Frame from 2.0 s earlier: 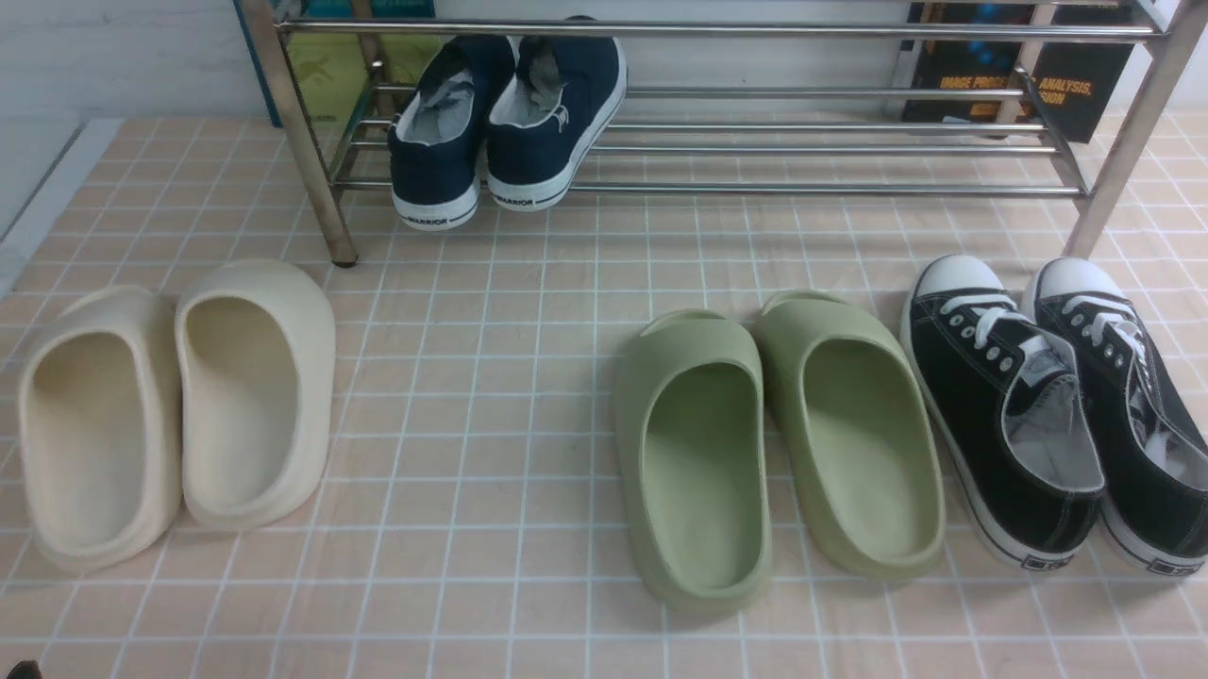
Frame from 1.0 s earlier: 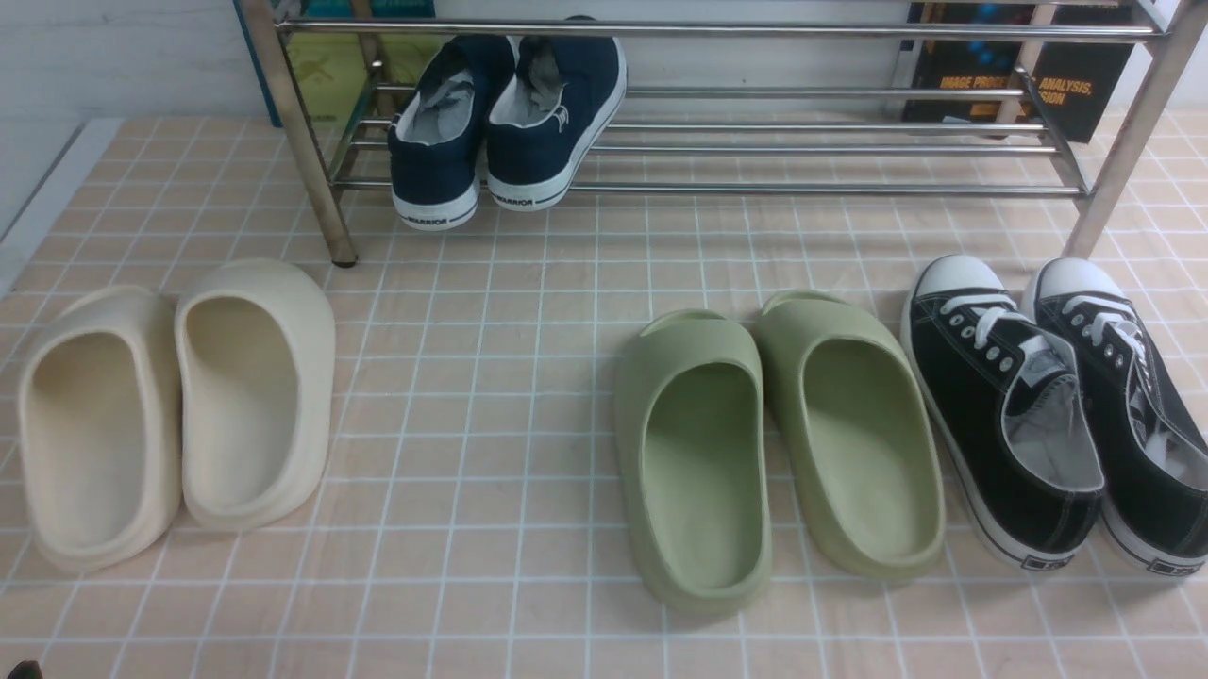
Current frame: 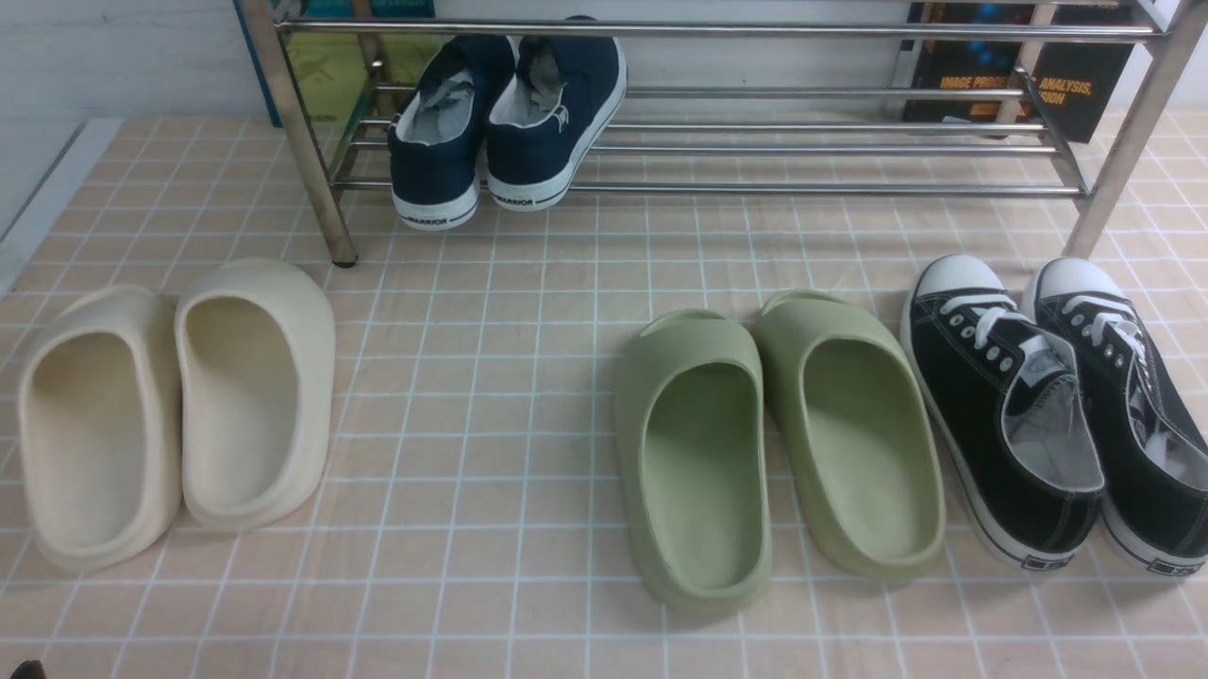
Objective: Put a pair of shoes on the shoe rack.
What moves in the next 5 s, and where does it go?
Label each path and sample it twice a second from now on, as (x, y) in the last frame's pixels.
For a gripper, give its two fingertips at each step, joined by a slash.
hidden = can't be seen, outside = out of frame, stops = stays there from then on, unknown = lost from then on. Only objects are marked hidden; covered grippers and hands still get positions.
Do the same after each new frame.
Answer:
black canvas sneaker: (1002, 411) (1002, 411) (1002, 411) (1002, 411) (1002, 411) (1002, 411) (1002, 411) (1002, 411) (1010, 300) (959, 226) (893, 168)
robot's right gripper: outside outside outside outside outside outside (1060, 453)/(1114, 428) (965, 520)/(1014, 496) (996, 428)/(999, 427) (913, 284)/(916, 283) (840, 232)/(842, 231)

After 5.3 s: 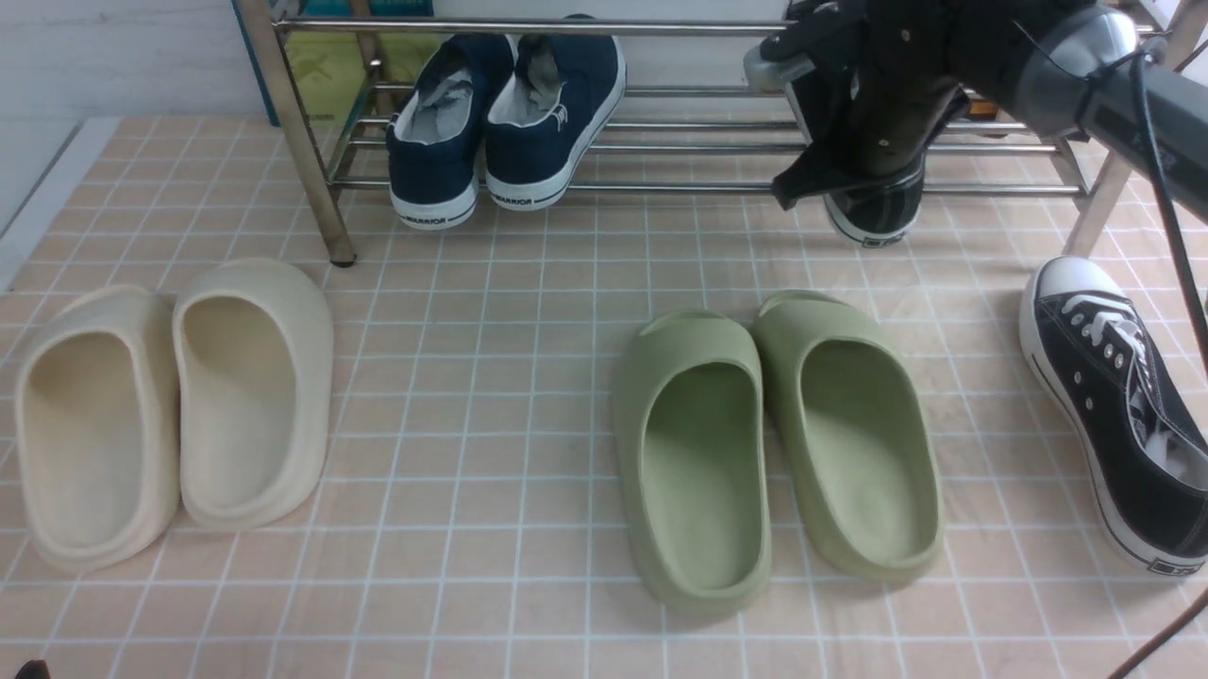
black canvas sneaker: (1125, 413) (1125, 413) (1125, 413) (1125, 413) (1125, 413) (1125, 413) (1125, 413) (1125, 413) (1125, 413) (1122, 413) (1105, 273)
robot's right gripper: (837, 202)/(841, 200) (836, 183)/(894, 160) (896, 248)/(897, 248) (857, 218)/(857, 218) (907, 223)/(907, 223) (907, 234)/(907, 234) (887, 227)/(887, 226) (1039, 230)/(1040, 230) (1121, 425)/(1151, 418) (1078, 493)/(1143, 481) (1089, 376)/(1095, 375)

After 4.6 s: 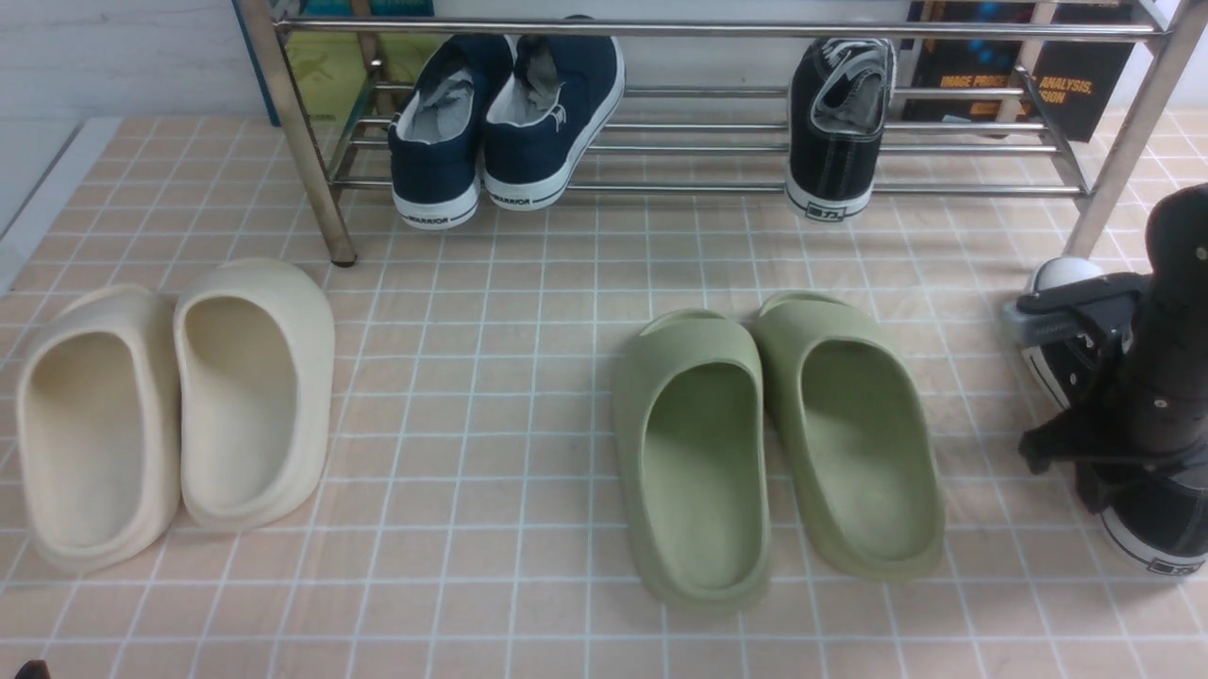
black canvas sneaker: (1121, 413) (1100, 238) (1057, 187) (998, 156) (965, 140) stops
robot's right gripper: (1078, 513)/(1114, 505) (1080, 320)/(1086, 319) (1028, 264)/(1034, 263) (963, 207)/(968, 206) (918, 188)/(929, 188) (930, 158)/(985, 151) (984, 194)/(985, 193) outside outside outside outside

